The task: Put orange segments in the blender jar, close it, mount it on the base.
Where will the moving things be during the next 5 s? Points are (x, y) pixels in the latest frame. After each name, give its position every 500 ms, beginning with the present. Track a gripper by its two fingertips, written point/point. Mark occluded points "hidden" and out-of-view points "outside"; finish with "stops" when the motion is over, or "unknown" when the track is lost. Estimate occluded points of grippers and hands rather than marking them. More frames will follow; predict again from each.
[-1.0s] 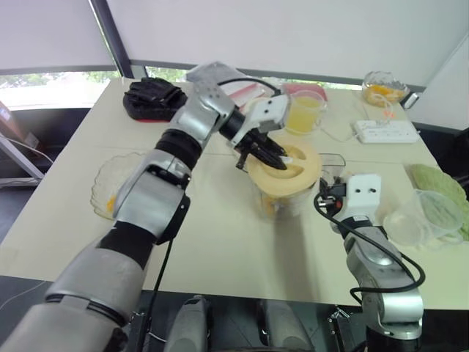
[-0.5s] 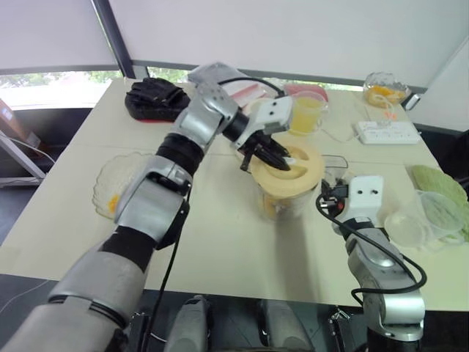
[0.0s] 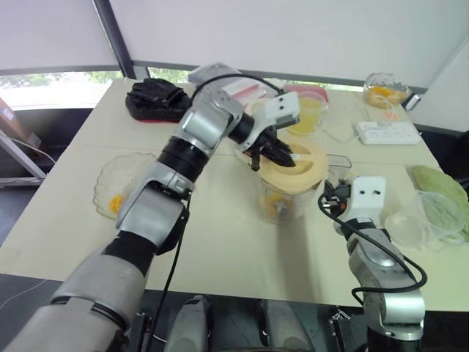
yellow blender lid: (290, 164) (287, 163) (284, 163) (283, 163) (283, 162) (304, 135) (355, 40) (313, 22) (283, 9) (264, 14) (259, 23)
clear blender jar: (291, 184) (289, 184) (288, 183) (287, 183) (286, 181) (302, 155) (344, 74) (308, 64) (280, 54) (261, 61) (257, 69)
left gripper: (295, 166)/(293, 154) (293, 166)/(291, 155) (290, 170)/(287, 146) (288, 167)/(282, 136) (287, 111)/(270, 89) (254, 122)/(234, 108) (246, 161)/(229, 144) (236, 163)/(214, 145) (230, 165)/(206, 148) (227, 166)/(203, 149) (229, 169)/(205, 152)
right gripper: (327, 180)/(339, 180) (324, 179)/(337, 179) (322, 178)/(335, 177) (322, 177)/(335, 176) (321, 176)/(335, 175) (339, 158)/(352, 156) (393, 70)/(408, 67) (349, 50)/(361, 47) (320, 40)/(332, 38) (302, 46)/(314, 44) (297, 55)/(309, 53)

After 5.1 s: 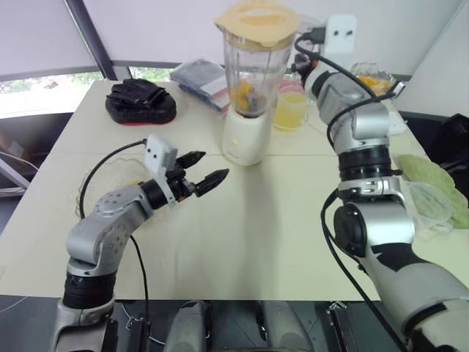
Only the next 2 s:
yellow blender lid: (259, 24) (260, 32) (259, 36) stops
right gripper: (297, 56)/(309, 54) (297, 62)/(309, 60) (294, 68)/(310, 66) (291, 80)/(317, 76) (289, 96)/(320, 92)

